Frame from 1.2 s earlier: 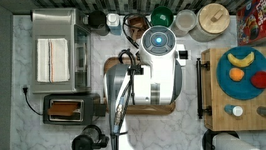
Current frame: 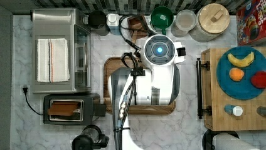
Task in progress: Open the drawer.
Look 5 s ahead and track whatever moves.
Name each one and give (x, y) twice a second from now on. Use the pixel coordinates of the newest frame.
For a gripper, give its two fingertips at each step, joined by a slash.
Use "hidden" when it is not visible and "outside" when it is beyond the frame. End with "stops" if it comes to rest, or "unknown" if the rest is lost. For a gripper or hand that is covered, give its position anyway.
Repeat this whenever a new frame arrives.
gripper: (162, 67)/(144, 56) (170, 75)/(151, 72) (181, 78)/(162, 77) (193, 79)/(174, 81) (211, 80)/(192, 82) (217, 79)/(198, 80) (212, 75)/(193, 76) (209, 76)/(191, 77) (205, 80)/(187, 80) (206, 79)/(188, 78) (203, 79)/(186, 78)

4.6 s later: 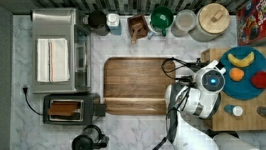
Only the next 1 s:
gripper: (206, 79)/(189, 78) (203, 80)/(186, 78) (199, 81)/(183, 76)

